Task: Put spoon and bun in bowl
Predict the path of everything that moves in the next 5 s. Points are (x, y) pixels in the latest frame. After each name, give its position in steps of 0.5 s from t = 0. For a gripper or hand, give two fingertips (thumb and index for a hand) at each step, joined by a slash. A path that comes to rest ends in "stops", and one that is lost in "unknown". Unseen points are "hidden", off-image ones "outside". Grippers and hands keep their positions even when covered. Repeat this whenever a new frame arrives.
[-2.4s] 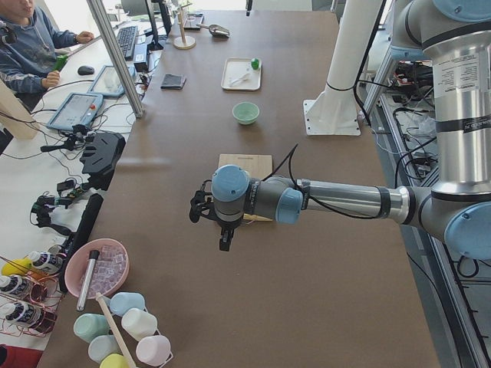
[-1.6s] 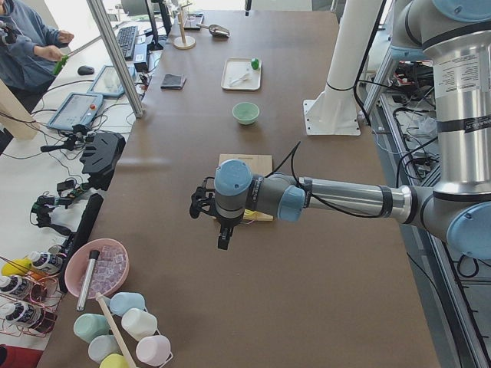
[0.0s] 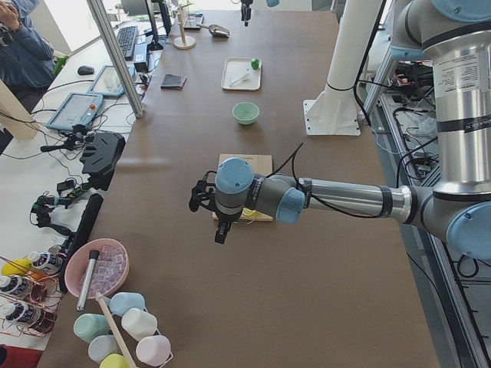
white spoon: (240, 78) (240, 78) (240, 78) (240, 78) (240, 78) (239, 83) (237, 94) (235, 100) (231, 103) (225, 109) (225, 110)
white bun: hidden hidden hidden hidden hidden hidden (243, 178) (243, 178) (243, 178) (243, 178) (241, 167)
left gripper: (219, 243)/(220, 239) (217, 243)/(218, 239) (214, 244)/(216, 239) (212, 241)/(214, 236) (210, 234)/(211, 230) (211, 221)/(213, 217) (217, 201)/(218, 197) (222, 190)/(223, 186) (230, 186)/(231, 182) (243, 182)/(243, 176) (242, 171)/(242, 166)
right gripper: (246, 26)/(246, 24) (246, 46)/(246, 43) (245, 65)/(245, 62) (243, 77)/(243, 74) (240, 80)/(240, 77) (238, 87)/(239, 85) (240, 99)/(240, 96) (238, 104)/(239, 102) (235, 103)/(235, 101) (230, 101)/(231, 98) (228, 88)/(228, 86)
hand on the left: (13, 9)/(9, 4) outside outside outside outside outside outside outside outside (9, 11)/(4, 7) (52, 46)/(54, 49)
hand on the right: outside outside outside (8, 8)/(2, 2) (9, 8)/(2, 2) (13, 7)/(7, 1) (21, 4)/(17, 0) (16, 5)/(13, 1) (6, 10)/(2, 3) (11, 13)/(5, 7) outside

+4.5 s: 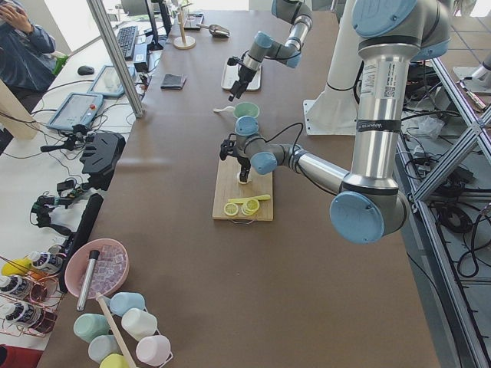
white bun: (243, 178) (241, 166) (242, 148) (243, 128) (243, 115) stops
left gripper: (243, 182)/(243, 176) (242, 171)/(242, 165) (244, 149)/(244, 144) (247, 125)/(247, 121) (245, 119)/(245, 116) (232, 150)/(233, 146) (219, 180)/(221, 176) (210, 209)/(211, 204) (211, 231)/(213, 226) (213, 254)/(214, 248) (214, 261)/(215, 255)
right gripper: (230, 101)/(231, 98) (227, 88)/(228, 85) (229, 75)/(230, 73) (232, 63)/(232, 61) (235, 53)/(235, 51) (238, 46)/(238, 43) (242, 38)/(242, 36) (244, 31)/(244, 29) (246, 23)/(246, 21) (247, 15)/(247, 13) (248, 13)/(248, 11)
hand on the left: (9, 11)/(4, 7) (53, 47)/(55, 50) (62, 56)/(65, 59) (66, 60)/(69, 64) (67, 64)/(71, 67) (62, 65)/(67, 69) (57, 67)/(63, 71) (54, 67)/(60, 72) (57, 65)/(63, 69) (60, 63)/(65, 67) (55, 59)/(61, 61)

